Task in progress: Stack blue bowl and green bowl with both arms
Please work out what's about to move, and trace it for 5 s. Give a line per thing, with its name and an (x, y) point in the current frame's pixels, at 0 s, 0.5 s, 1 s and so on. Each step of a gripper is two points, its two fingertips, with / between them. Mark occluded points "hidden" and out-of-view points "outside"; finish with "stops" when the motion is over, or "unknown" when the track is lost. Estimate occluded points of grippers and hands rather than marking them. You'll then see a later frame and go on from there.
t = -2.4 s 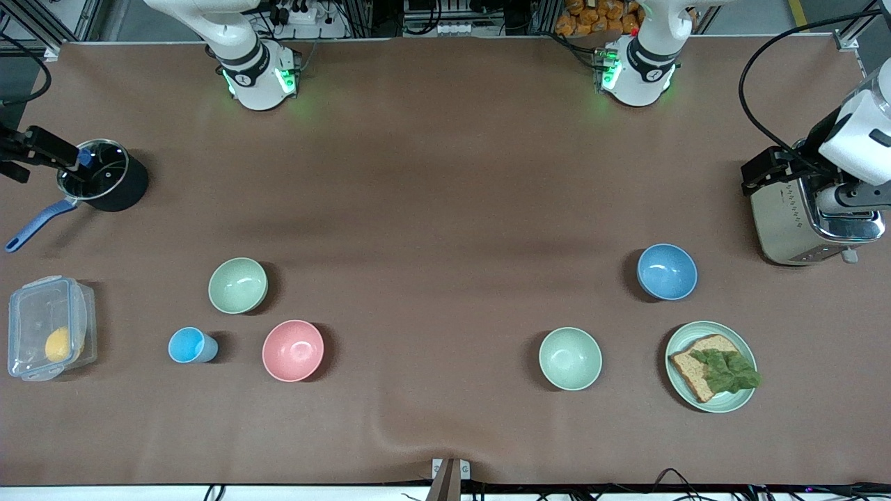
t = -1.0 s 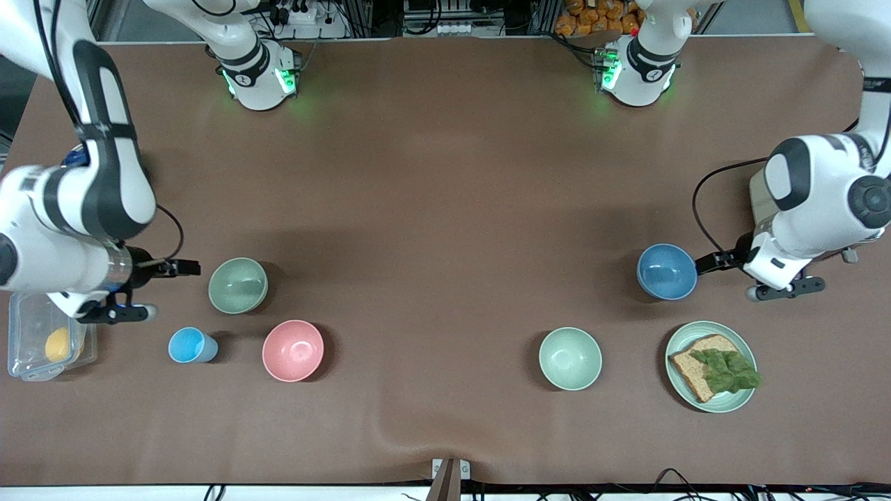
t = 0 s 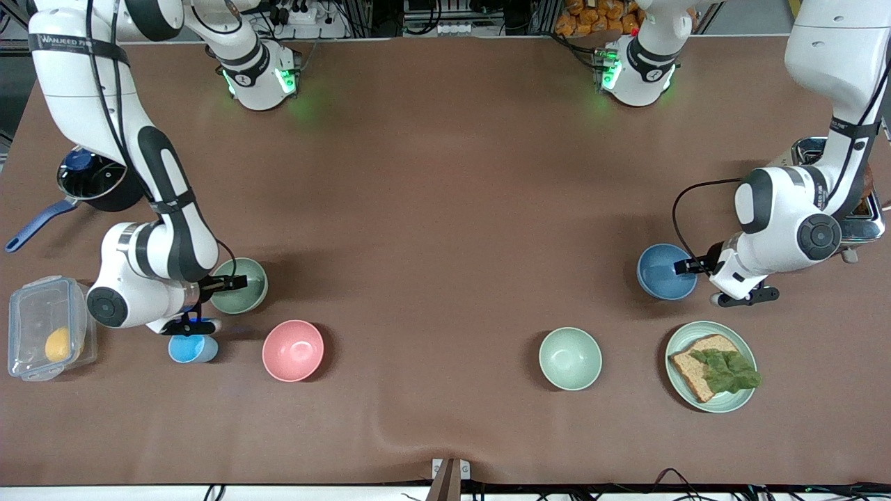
green bowl: (238, 285) (247, 284) (258, 285) (312, 278) (387, 267) (458, 256) (465, 264) stops
blue bowl: (667, 271) (665, 273) (662, 278) (654, 276) (644, 272) (635, 267) (631, 270) (628, 268) (616, 265) (598, 262) (550, 269)
robot's left gripper: (678, 271)/(706, 266) (686, 270)/(692, 269) (689, 278)/(690, 278) (691, 267)/(692, 267) (674, 266)/(676, 266) (664, 268)/(666, 268) (660, 271)/(662, 271) (657, 270)/(658, 270) (645, 267)/(647, 267) (635, 264)/(636, 264) (578, 265)/(580, 264)
robot's right gripper: (212, 280)/(244, 279) (229, 282)/(237, 281) (229, 294)/(232, 293) (288, 286)/(290, 285) (391, 266)/(393, 265) (434, 265)/(436, 265) (430, 275)/(449, 269) (409, 283)/(445, 282) (412, 276)/(442, 292) (414, 278)/(440, 299) (420, 276)/(444, 299)

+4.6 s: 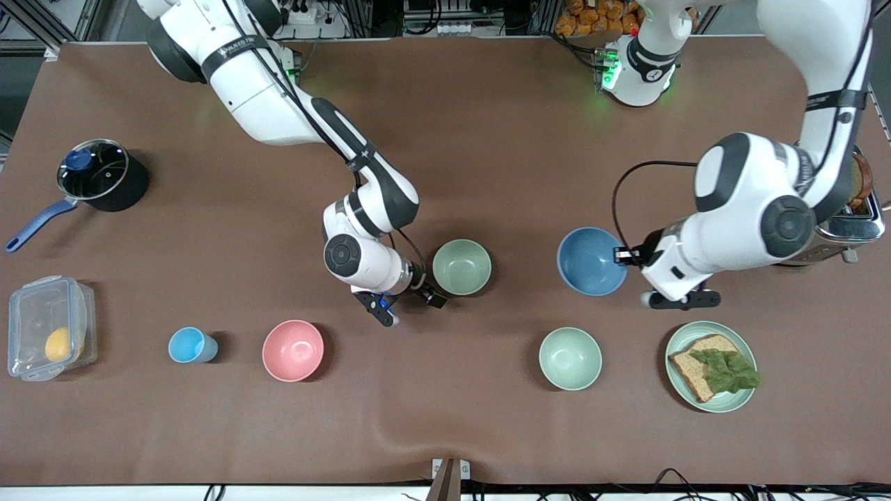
blue bowl: (592, 262) (535, 272) (496, 275) (474, 274) (466, 270) stops
robot's left gripper: (621, 261)/(623, 261) (563, 269)/(564, 268) (517, 271)/(518, 270) (499, 267)/(500, 266) (490, 261)/(491, 260) (488, 258)/(489, 258) (487, 258)/(489, 257) (475, 261)/(493, 255) (526, 283)/(564, 267) (615, 260)/(656, 238) (686, 223)/(738, 208)
robot's right gripper: (417, 277)/(442, 299) (420, 278)/(444, 301) (421, 280)/(444, 304) (421, 280)/(444, 304) (413, 286)/(434, 311) (413, 287)/(433, 312) (417, 284)/(437, 310) (417, 285)/(437, 311) (408, 287)/(432, 310) (352, 295)/(384, 311) (275, 302)/(313, 310)

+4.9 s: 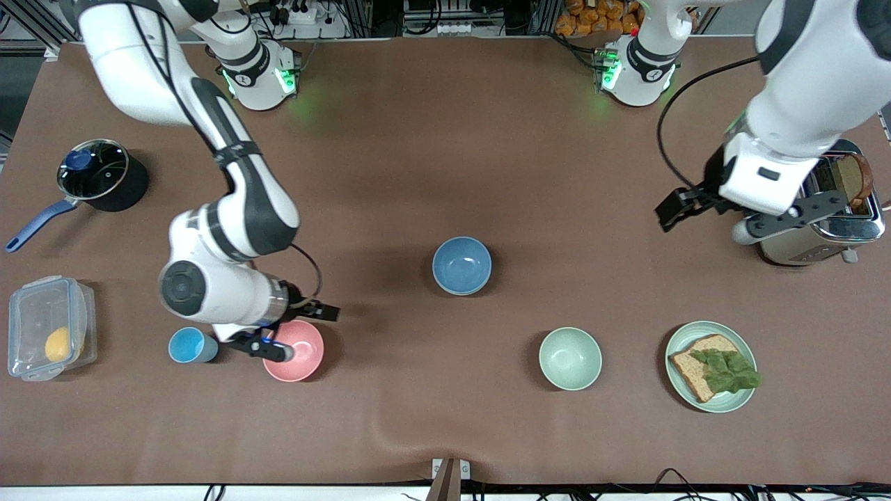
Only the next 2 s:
robot's left gripper: (666, 228)/(715, 211) (730, 212)/(786, 199) (731, 201)/(788, 189) (735, 190)/(793, 182) unknown
robot's right gripper: (298, 303)/(335, 313) (212, 278)/(255, 281) (91, 229)/(142, 223) (37, 203)/(93, 202) unknown

